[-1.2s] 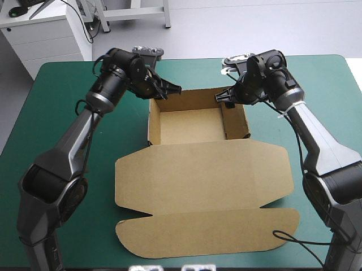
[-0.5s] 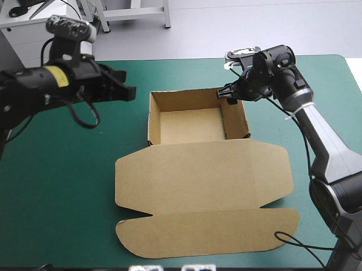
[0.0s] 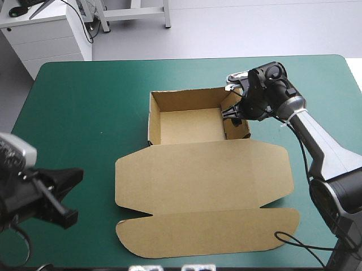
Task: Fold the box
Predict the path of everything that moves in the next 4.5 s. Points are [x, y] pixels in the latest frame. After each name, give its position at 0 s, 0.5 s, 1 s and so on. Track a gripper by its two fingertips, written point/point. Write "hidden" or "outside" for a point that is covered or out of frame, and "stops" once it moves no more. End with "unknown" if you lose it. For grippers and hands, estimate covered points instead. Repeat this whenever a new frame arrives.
open brown cardboard box: [204, 175] [203, 175] [203, 175] [253, 147] [315, 111] [314, 123] [311, 135] [307, 140] [302, 138] [298, 135]
left gripper: [83, 170]/[82, 176] [80, 190]/[81, 196] [77, 211]/[80, 216] [76, 214]/[80, 219] [76, 213]/[80, 219] [75, 214]/[79, 219] [74, 214]/[78, 219] [73, 213]/[77, 218] [71, 211]/[76, 216] [70, 209]/[75, 215]
right gripper: [235, 125]/[248, 121] [238, 130]/[247, 127] [241, 134]/[247, 133] [295, 118]/[297, 117] [360, 97]/[360, 97] [357, 106]/[360, 107] [351, 115]/[358, 117] [335, 119]/[343, 122] [311, 116]/[318, 122] [290, 115]/[296, 121]

